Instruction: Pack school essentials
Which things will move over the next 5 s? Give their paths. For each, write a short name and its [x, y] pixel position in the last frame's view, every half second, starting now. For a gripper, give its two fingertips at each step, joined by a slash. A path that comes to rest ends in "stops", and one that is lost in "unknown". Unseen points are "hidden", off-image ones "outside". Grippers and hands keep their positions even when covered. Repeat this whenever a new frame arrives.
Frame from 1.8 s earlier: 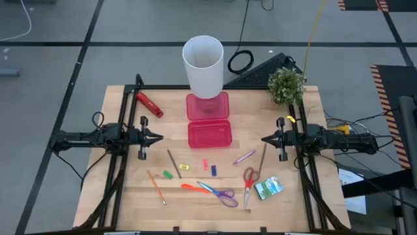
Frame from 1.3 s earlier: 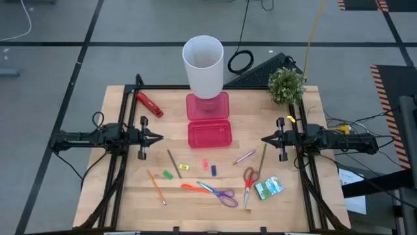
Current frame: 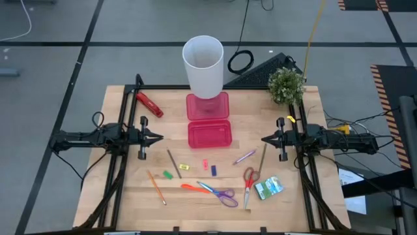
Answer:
robot's left gripper: [164, 138]/[164, 139] [164, 138]/[164, 139] [164, 138]/[164, 139] [164, 138]/[164, 139] [164, 138]/[164, 139] [164, 138]/[164, 139] [164, 138]/[164, 139] [163, 136]/[163, 138] [161, 134]/[161, 135] [147, 121]/[147, 123] [164, 129]/[164, 130]
robot's right gripper: [261, 141]/[261, 141] [261, 141]/[261, 141] [261, 137]/[261, 137] [263, 135]/[263, 135] [265, 130]/[265, 130] [257, 126]/[257, 126] [251, 128]/[251, 128] stops

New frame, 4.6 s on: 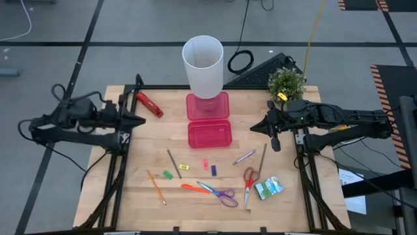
lavender pen: [244, 157] [244, 157] [244, 157] [244, 157] [244, 157] [245, 158] [245, 159] hidden hidden [222, 126] [215, 128]
robot's left gripper: [148, 120]/[148, 122] [167, 131]/[167, 133] [178, 133]/[178, 135] [186, 141]/[186, 142] [193, 146]/[193, 148] [203, 153]/[203, 154] [203, 144]/[203, 145] [204, 141]/[204, 142] [204, 144]/[204, 146] [191, 141]/[192, 142] [184, 147]/[185, 148]
robot's right gripper: [251, 129]/[251, 129] [249, 133]/[249, 133] [245, 151]/[245, 150] [243, 160]/[241, 155] [242, 160]/[240, 156] [244, 160]/[243, 158] [243, 159]/[242, 158] [237, 157]/[237, 157] [225, 136]/[225, 135] [218, 127]/[218, 127] [212, 128]/[212, 127]

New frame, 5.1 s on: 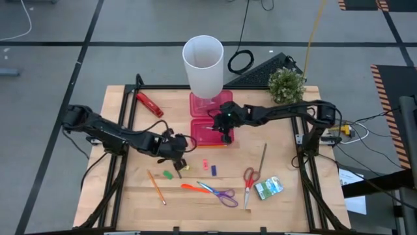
orange pencil: [210, 146] [210, 146] [210, 146] [210, 146] [210, 146] [210, 147] [209, 153] [209, 157] stops
robot's left gripper: [186, 148]/[187, 150] [185, 146]/[188, 153] [187, 144]/[189, 151] [188, 144]/[190, 151] [192, 144]/[193, 150] [191, 150]/[191, 150] [191, 158]/[191, 158] [194, 158]/[194, 158] [196, 159]/[197, 164] [198, 161]/[198, 163] [200, 160]/[200, 160]
robot's right gripper: [212, 128]/[212, 127] [213, 126]/[213, 125] [213, 127]/[214, 121] [227, 135]/[226, 127] [238, 134]/[238, 127] stops

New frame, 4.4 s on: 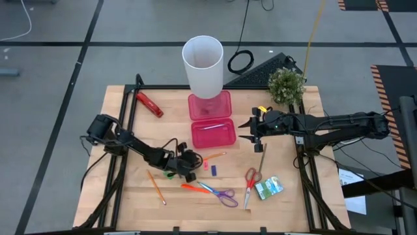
orange pencil: [209, 157] [209, 157] [209, 156] [208, 156] [210, 154] [210, 154] [209, 151] [213, 136] [214, 129] stops
robot's left gripper: [198, 160]/[198, 163] [199, 161]/[199, 161] [201, 149]/[201, 149] [194, 159]/[195, 163] [198, 156]/[199, 159] [196, 159]/[196, 159] [198, 156]/[198, 157] [202, 133]/[202, 134] [203, 131]/[203, 132] [202, 129]/[203, 134] [181, 150]/[180, 156]
robot's right gripper: [239, 135]/[239, 127] [239, 135]/[239, 127] [239, 135]/[239, 128] [240, 136]/[239, 128] [240, 136]/[239, 128] [240, 136]/[239, 128] [240, 136]/[239, 128] [240, 136]/[239, 128] [240, 136]/[239, 128] [238, 144]/[237, 136] [246, 158]/[245, 151]

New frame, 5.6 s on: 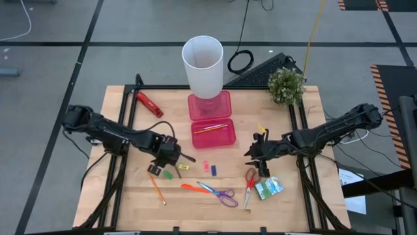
gray pencil: [174, 164] [175, 162] [176, 162] [180, 158] [188, 151] [202, 139] [210, 129] stops
robot's left gripper: [171, 157]/[168, 162] [169, 158]/[168, 160] [169, 159]/[168, 160] [174, 158]/[173, 159] [183, 148]/[183, 150] [196, 140]/[196, 141] [206, 128]/[206, 130] [206, 130]/[206, 131] [204, 132]/[205, 133] stops
robot's right gripper: [245, 164]/[244, 156] [245, 166]/[244, 159] [247, 166]/[247, 159] [245, 163]/[244, 156] [231, 152]/[232, 144] [221, 145]/[223, 135] [239, 143]/[240, 133] [255, 154]/[256, 145] [262, 159]/[260, 150] [263, 161]/[259, 153] [263, 160]/[260, 157]

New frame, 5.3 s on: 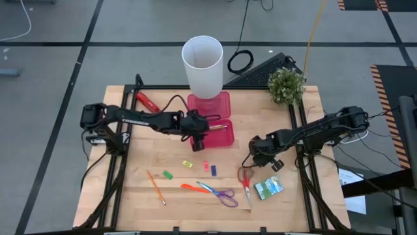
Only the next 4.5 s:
gray pencil: hidden hidden hidden [251, 146] [220, 129] [216, 130] [212, 132] stops
robot's left gripper: [207, 128]/[208, 134] [204, 129]/[205, 136] [200, 133]/[201, 139] [192, 143]/[194, 149] [182, 158]/[183, 164] [168, 172]/[169, 179] [159, 185]/[159, 192] [155, 186]/[153, 196] [153, 182]/[150, 189] [158, 183]/[154, 189]
robot's right gripper: [261, 159]/[261, 158] [262, 157]/[261, 157] [260, 156]/[260, 156] [248, 145]/[248, 144] [230, 130]/[230, 130] [214, 129]/[214, 129] [212, 128]/[212, 128] [213, 129]/[212, 126] [224, 149]/[224, 143] [236, 166]/[235, 161]

